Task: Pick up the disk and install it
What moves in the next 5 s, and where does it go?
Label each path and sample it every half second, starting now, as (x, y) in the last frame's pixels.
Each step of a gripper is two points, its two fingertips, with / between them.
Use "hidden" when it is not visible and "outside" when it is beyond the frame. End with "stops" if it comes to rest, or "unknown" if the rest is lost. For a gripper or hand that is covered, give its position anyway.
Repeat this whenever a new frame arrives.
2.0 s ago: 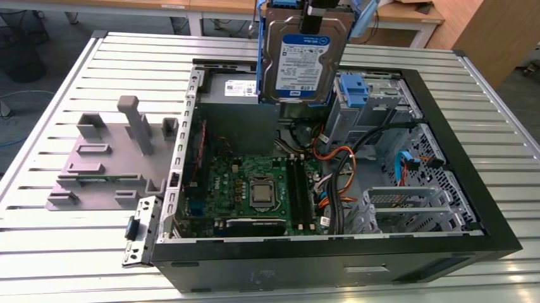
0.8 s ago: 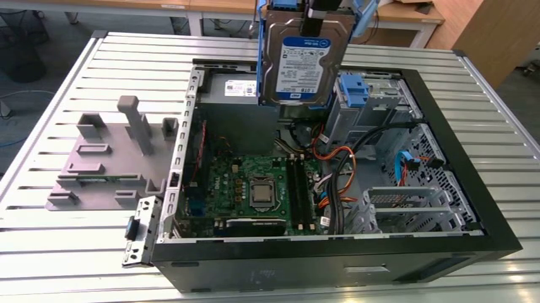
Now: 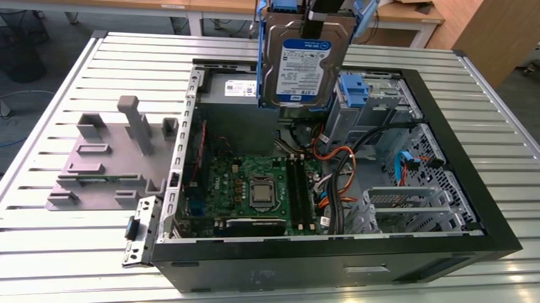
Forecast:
hard disk in blue caddy: (304, 61) (304, 62) (304, 63) (304, 64) (305, 65) (305, 65) (305, 67) (305, 69) (306, 71) (306, 75) (307, 77)
black robot gripper: (311, 38)/(310, 30) (312, 39)/(311, 31) (312, 40)/(311, 32) (312, 42)/(311, 33) (312, 43)/(311, 35) (312, 44)/(311, 35) (312, 45)/(312, 37) (313, 47)/(312, 39) (314, 50)/(313, 42) (315, 54)/(313, 45) (315, 56)/(314, 47)

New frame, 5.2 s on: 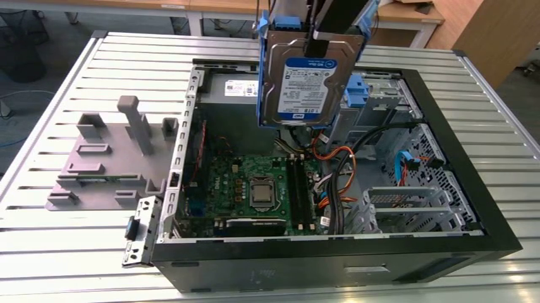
hard disk in blue caddy: (307, 77) (307, 78) (307, 80) (307, 81) (308, 82) (308, 83) (310, 83) (313, 83) (318, 83) (323, 84) (327, 84)
black robot gripper: (316, 56)/(314, 48) (316, 57)/(314, 49) (316, 59)/(314, 50) (316, 60)/(315, 51) (317, 62)/(315, 53) (317, 63)/(316, 54) (320, 63)/(318, 54) (322, 63)/(321, 54) (328, 63)/(326, 54) (334, 63)/(331, 54) (339, 64)/(337, 55)

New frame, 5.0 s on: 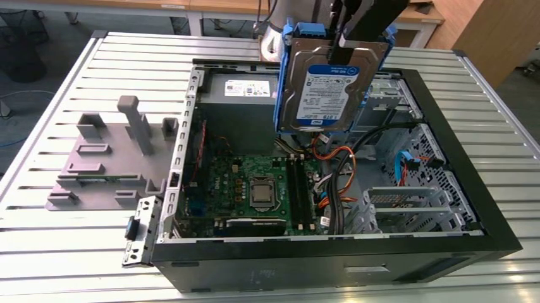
hard disk in blue caddy: (327, 84) (328, 85) (329, 85) (330, 87) (331, 90) (331, 93) (332, 95) (333, 98) (335, 101) (336, 104) (337, 105)
black robot gripper: (339, 64)/(337, 55) (340, 65)/(337, 55) (341, 66)/(338, 56) (342, 68)/(339, 59) (343, 71)/(340, 61) (344, 74)/(341, 64) (345, 77)/(342, 67) (346, 80)/(344, 70) (348, 83)/(345, 73) (349, 87)/(346, 77) (351, 87)/(348, 77)

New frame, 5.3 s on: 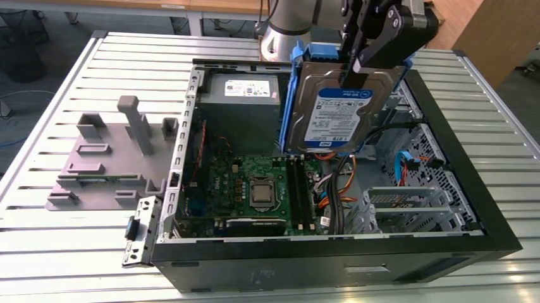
hard disk in blue caddy: (338, 105) (339, 105) (340, 105) (341, 105) (344, 106) (348, 107) (352, 108) (356, 109) (360, 115) (364, 125) (368, 135)
black robot gripper: (353, 88)/(349, 77) (354, 88)/(350, 78) (355, 88)/(351, 78) (356, 88)/(352, 78) (359, 89)/(355, 79) (363, 90)/(359, 80) (368, 91)/(364, 81) (372, 92)/(368, 82) (377, 99)/(372, 88) (382, 110)/(377, 98) (387, 121)/(382, 108)

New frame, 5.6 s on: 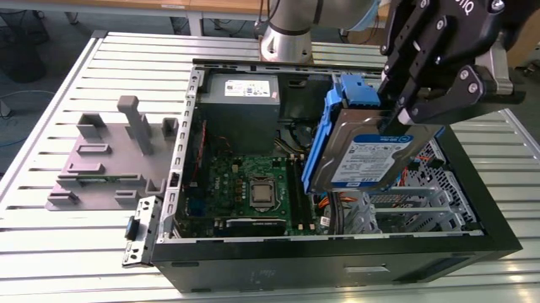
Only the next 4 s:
hard disk in blue caddy: (372, 146) (385, 148) (397, 149) (408, 151) (424, 152) (437, 153) (447, 154) (448, 156) (449, 159)
black robot gripper: (393, 134)/(387, 120) (409, 137)/(402, 123) (424, 139)/(416, 126) (436, 141)/(428, 128) (454, 143)/(445, 129) (470, 144)/(461, 131) (483, 146)/(472, 133) (482, 149)/(472, 135) (482, 151)/(472, 138)

